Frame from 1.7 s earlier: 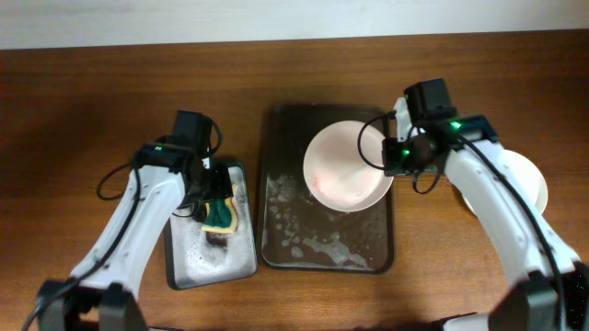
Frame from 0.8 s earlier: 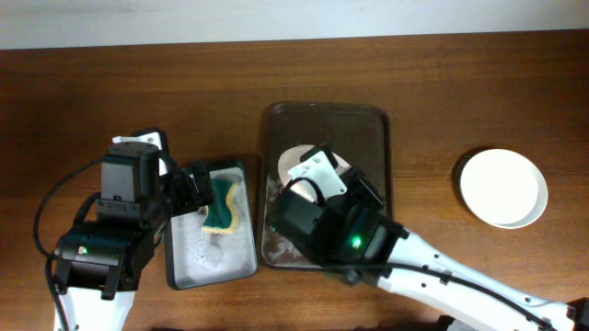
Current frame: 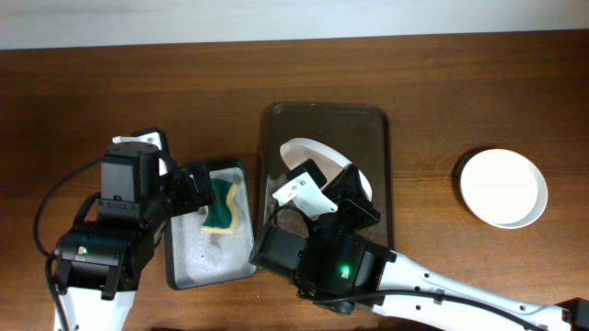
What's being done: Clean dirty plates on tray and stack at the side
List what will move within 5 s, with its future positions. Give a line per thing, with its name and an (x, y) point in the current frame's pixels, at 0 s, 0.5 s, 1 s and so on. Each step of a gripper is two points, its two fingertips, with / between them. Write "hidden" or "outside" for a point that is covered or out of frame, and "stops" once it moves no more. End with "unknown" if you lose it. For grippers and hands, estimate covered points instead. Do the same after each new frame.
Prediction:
pale pink plate: (326, 173) (330, 163) (335, 154) (458, 161) (505, 179) (504, 188) stops
robot's right gripper: (353, 168)/(353, 168) (361, 163)/(361, 163) (366, 148)/(366, 148) (522, 160)/(522, 160) (526, 168)/(541, 190) (369, 182)/(385, 180) (387, 203)/(398, 204) (393, 209)/(393, 209) (382, 189)/(398, 188) (253, 226)/(262, 220) (248, 216)/(253, 214)

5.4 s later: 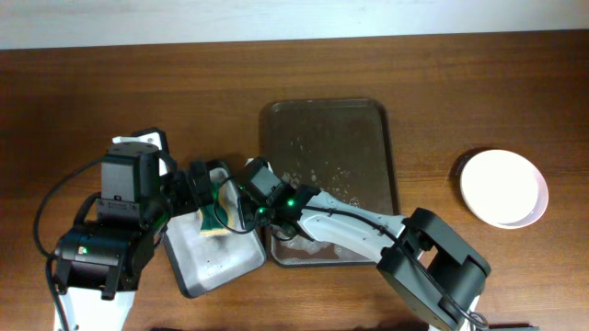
green and yellow sponge: (214, 209) (212, 202) (210, 195) (215, 182) (226, 167) (228, 172) stops
small black tray of soap foam: (210, 230) (209, 223) (208, 215) (208, 199) (212, 182) (214, 187) (212, 192) stops
robot's right gripper: (246, 208)/(246, 208) (250, 187)/(253, 187) (245, 216)/(248, 215) (246, 200)/(246, 200) (252, 198)/(252, 198) (253, 203)/(254, 203) (248, 191)/(261, 188) (366, 214)/(414, 184) (426, 190)/(485, 183) (409, 199)/(456, 199) (410, 198)/(456, 199)

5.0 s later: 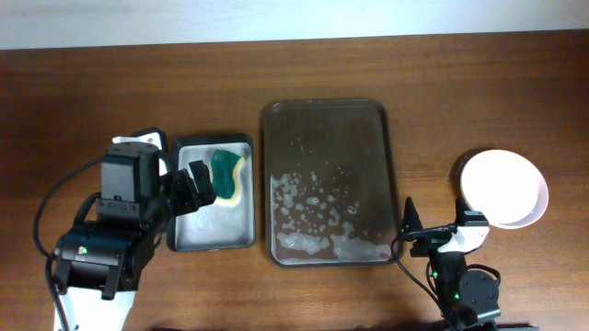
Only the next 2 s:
robot's left gripper: (155, 182)/(206, 169) (134, 203)/(186, 198) (153, 210)/(200, 207) stops

